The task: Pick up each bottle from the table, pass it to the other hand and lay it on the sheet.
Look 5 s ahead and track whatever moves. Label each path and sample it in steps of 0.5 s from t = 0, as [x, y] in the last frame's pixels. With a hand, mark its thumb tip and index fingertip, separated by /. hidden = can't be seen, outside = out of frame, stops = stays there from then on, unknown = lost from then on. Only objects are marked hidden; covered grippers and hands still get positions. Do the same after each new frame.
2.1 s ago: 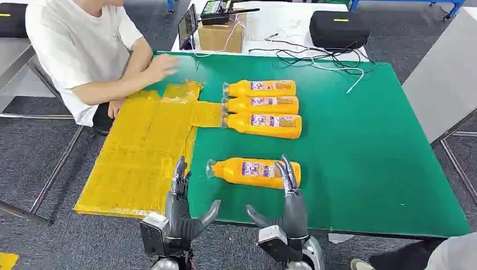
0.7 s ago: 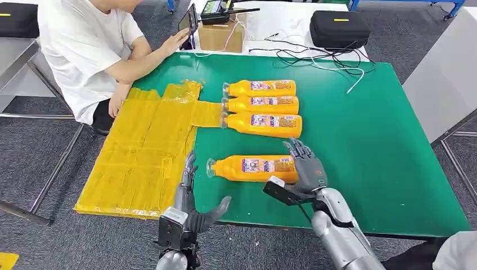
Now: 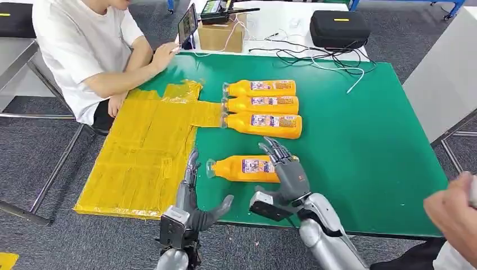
orange detergent bottle: [255, 169] [255, 169] [255, 169] [255, 169] [255, 169] [255, 169] [255, 165] [255, 164] [255, 161] [257, 158] [256, 155]
left robot hand: [231, 196]/[195, 149] [222, 179]/[185, 138] [222, 182]/[186, 142] [222, 185]/[186, 145] [221, 182]/[183, 145] [224, 189]/[188, 147] [223, 191]/[187, 148] [225, 190]/[191, 146] [228, 187]/[194, 141] [229, 182]/[198, 137] [225, 177]/[193, 136]
right robot hand: [256, 188]/[260, 144] [245, 192]/[249, 144] [249, 180]/[269, 134] [252, 175]/[277, 130] [255, 166]/[289, 125] [264, 183]/[274, 139] [270, 177]/[274, 137] [270, 174]/[272, 139] [271, 172]/[271, 142] stops
human hand (seated person's right) on the left: [170, 43]/[180, 45] [169, 61]/[176, 64] [160, 58]/[173, 57] [118, 48]/[127, 38] [152, 38]/[168, 44] [127, 11]/[153, 19] [126, 11]/[151, 17] [115, 9]/[128, 7] [117, 12]/[125, 7] [117, 13]/[126, 9] [107, 11]/[115, 4]
human hand (seated person's left) on the right: [110, 114]/[116, 116] [109, 99]/[113, 104] [110, 93]/[114, 98] outside outside outside outside outside outside outside outside
human hand with red bracelet on the right: [468, 173]/[426, 201] [474, 189]/[434, 214] [455, 190]/[417, 217] [444, 168]/[405, 194] [476, 178]/[447, 194] [476, 192]/[458, 203] outside outside outside outside outside

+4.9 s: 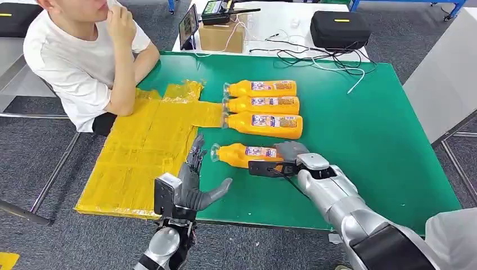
orange detergent bottle: [258, 157] [249, 148] [259, 145] [216, 170] [184, 193] [172, 191] [168, 188] [173, 183] [189, 171] [190, 160] [170, 157]
orange detergent bottle: [264, 125] [264, 125] [264, 125] [264, 125] [264, 125] [264, 125] [264, 125] [266, 135] [270, 160] [273, 178] [273, 178]
left robot hand: [230, 179]/[200, 135] [204, 168]/[163, 139] [227, 206]/[201, 160] [230, 220]/[206, 170] [219, 212]/[198, 161] [207, 207]/[190, 167] [201, 203]/[183, 172] [201, 198]/[183, 168] [203, 187]/[182, 158] [195, 173]/[176, 147] [180, 166]/[164, 140]
right robot hand: [274, 169]/[274, 145] [262, 174]/[269, 145] [252, 178]/[275, 148] [222, 204]/[236, 167] [206, 222]/[204, 180] [196, 225]/[190, 177] [192, 226]/[182, 173] [201, 220]/[193, 170] [220, 209]/[219, 161] [224, 201]/[222, 159] [233, 192]/[231, 154]
human hand (seated person's right) on the left: [110, 10]/[116, 5] [95, 11]/[108, 1] [95, 16]/[113, 2] [96, 15]/[113, 2] [103, 12]/[119, 2] [145, 17]/[155, 19] [199, 61]/[209, 63] [230, 110]/[246, 105] [240, 147]/[265, 145] [255, 134]/[275, 134] [139, 49]/[148, 58]
human hand with red bracelet on the right: outside outside outside outside outside outside outside [451, 181]/[426, 202] [390, 158]/[355, 170] [365, 148]/[319, 152] [350, 128]/[316, 136]

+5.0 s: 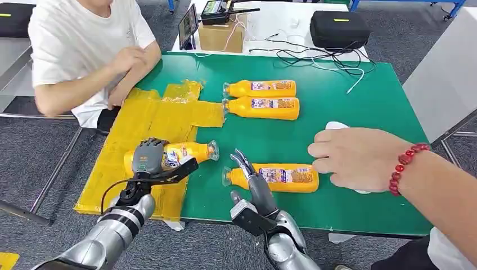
orange detergent bottle: [170, 157] [171, 152] [171, 151] [171, 153] [174, 154] [172, 148] [159, 116] [154, 103] stops
orange detergent bottle: [273, 178] [273, 178] [273, 178] [273, 178] [273, 178] [273, 178] [273, 178] [273, 178] [272, 175] [271, 169] [270, 162]
left robot hand: [180, 166]/[164, 140] [179, 161]/[164, 136] [179, 160]/[165, 136] [171, 166]/[173, 131] [180, 155]/[169, 118] [180, 137]/[154, 95] [153, 142]/[124, 93] [159, 170]/[128, 119] [185, 191]/[151, 136] [197, 190]/[164, 134] [203, 187]/[171, 131]
right robot hand: [233, 192]/[231, 154] [230, 194]/[227, 157] [230, 194]/[227, 158] [239, 192]/[236, 154] [243, 191]/[239, 154] [245, 195]/[245, 157] [251, 206]/[256, 165] [271, 205]/[273, 165] [281, 195]/[285, 155] [282, 184]/[290, 146] [287, 176]/[295, 140]
human hand (seated person's right) on the left: [139, 49]/[148, 58] [97, 71]/[107, 76] [78, 99]/[86, 110] [69, 100]/[79, 110] [98, 122]/[111, 135] [119, 136]/[126, 150] [118, 102]/[123, 112] [105, 98]/[110, 106] [102, 112]/[109, 116] [108, 124]/[113, 127] [113, 134]/[113, 143]
human hand (seated person's left) on the right: [110, 107]/[116, 106] [107, 91]/[109, 104] [124, 63]/[126, 73] [122, 72]/[127, 81] [148, 71]/[153, 77] [185, 81]/[193, 83] [130, 78]/[131, 86] [104, 89]/[108, 98] [103, 99]/[111, 106] stops
human hand with red bracelet on the right: [350, 128]/[316, 136] [352, 121]/[315, 139] [402, 104]/[354, 125] [429, 68]/[373, 93] [448, 27]/[405, 66] outside outside outside [462, 63]/[446, 48] [449, 75]/[435, 60] [426, 95]/[417, 79]

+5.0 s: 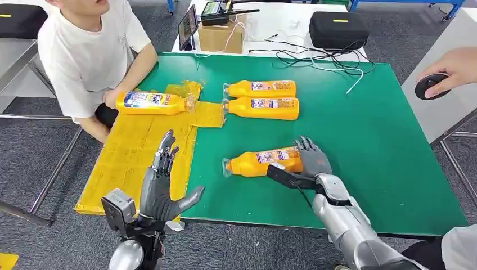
orange detergent bottle: [270, 162] [271, 157] [273, 152] [258, 152] [219, 160] [203, 180] [184, 180] [185, 178] [186, 176] [176, 164] [148, 151]
orange detergent bottle: [263, 108] [263, 108] [263, 108] [263, 108] [263, 108] [263, 108] [263, 108] [263, 139] [263, 170] [263, 176] [263, 176]
left robot hand: [203, 187]/[171, 131] [202, 186]/[171, 137] [201, 185]/[171, 143] [207, 191]/[180, 153] [224, 207]/[203, 169] [218, 198]/[181, 169] [210, 185]/[168, 139] [206, 183]/[174, 147] [201, 180]/[180, 154] [199, 172]/[169, 148] [174, 156]/[164, 129]
right robot hand: [287, 176]/[295, 140] [285, 177]/[295, 146] [282, 179]/[295, 152] [267, 183]/[279, 156] [230, 192]/[240, 157] [215, 207]/[218, 175] [198, 205]/[203, 174] [199, 206]/[204, 170] [200, 206]/[206, 166] [222, 200]/[221, 163] [242, 193]/[241, 159]
human hand (seated person's right) on the left: [113, 134]/[113, 143] [116, 129]/[116, 137] [118, 123]/[119, 131] [119, 119]/[121, 128] [119, 119]/[120, 128] [113, 131]/[113, 140] [148, 60]/[157, 66] [192, 112]/[209, 110] [236, 163]/[262, 155] [218, 115]/[231, 114] [115, 62]/[120, 70]
human hand (seated person's left) on the right: [104, 98]/[110, 107] [108, 96]/[113, 105] [112, 94]/[116, 103] [114, 93]/[118, 102] [113, 92]/[117, 101] [108, 98]/[113, 107] [110, 98]/[115, 107] [111, 99]/[115, 108] [112, 100]/[116, 108] outside [109, 101]/[115, 108]
human hand with red bracelet on the right: [426, 95]/[417, 79] [442, 81]/[436, 64] [458, 68]/[454, 48] [468, 60]/[465, 39] outside outside outside outside outside outside [399, 152]/[355, 159]

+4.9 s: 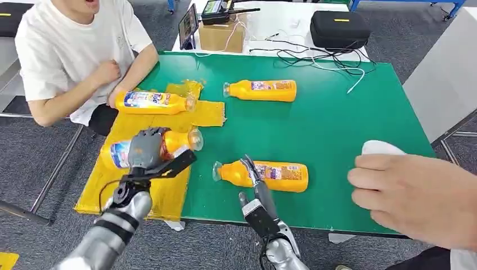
orange detergent bottle: [149, 150] [143, 153] [147, 152] [149, 148] [150, 130] [149, 121] stops
orange detergent bottle: [263, 176] [263, 176] [263, 176] [263, 176] [263, 174] [260, 170] [261, 166] [262, 162] [255, 161] [236, 163] [215, 168]
left robot hand: [176, 155]/[164, 128] [167, 158]/[162, 130] [177, 152]/[162, 122] [167, 132]/[143, 109] [142, 131]/[106, 105] [160, 140]/[121, 111] [165, 142]/[128, 109] [170, 144]/[135, 108] [184, 161]/[154, 121] [211, 200]/[189, 156] [224, 223]/[206, 177]
right robot hand: [241, 194]/[241, 160] [242, 188]/[241, 154] [244, 188]/[245, 154] [246, 192]/[252, 153] [254, 190]/[265, 152] [267, 183]/[276, 146] [270, 182]/[275, 147] [273, 182]/[275, 149] [265, 185]/[270, 152] [242, 193]/[256, 159] [220, 201]/[237, 164]
human hand (seated person's right) on the left: [114, 61]/[119, 70] [118, 67]/[125, 70] [98, 63]/[108, 61] [105, 100]/[111, 110] [109, 117]/[112, 131] [109, 105]/[112, 124] [111, 101]/[115, 115] [113, 97]/[117, 106] [114, 94]/[119, 100] outside outside
human hand with red bracelet on the right: [402, 156]/[357, 160] [387, 138]/[347, 155] [449, 102]/[406, 133] outside outside outside outside outside outside outside outside

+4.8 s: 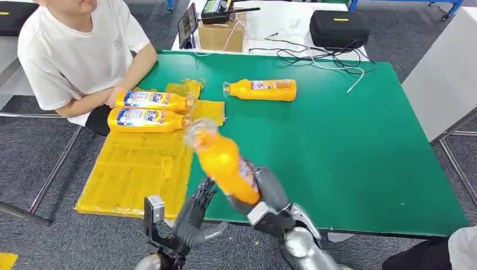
orange detergent bottle: [224, 164] [200, 174] [204, 176] [225, 174] [229, 182] [214, 198] [205, 202] [205, 198] [205, 195] [209, 193] [214, 189]
left robot hand: [227, 224]/[210, 178] [220, 222]/[200, 176] [216, 228]/[200, 178] [214, 240]/[208, 180] [214, 240]/[208, 182] [216, 231]/[208, 174] [215, 224]/[210, 166] [215, 219]/[211, 166] [218, 212]/[222, 178] [222, 212]/[218, 175] [226, 207]/[208, 168]
right robot hand: [228, 198]/[247, 163] [208, 207]/[221, 167] [210, 208]/[222, 169] [227, 204]/[242, 171] [230, 211]/[244, 176] [220, 228]/[227, 186] [213, 233]/[219, 190] [211, 230]/[219, 189] [208, 227]/[221, 187] [214, 225]/[224, 180] [229, 224]/[233, 172]

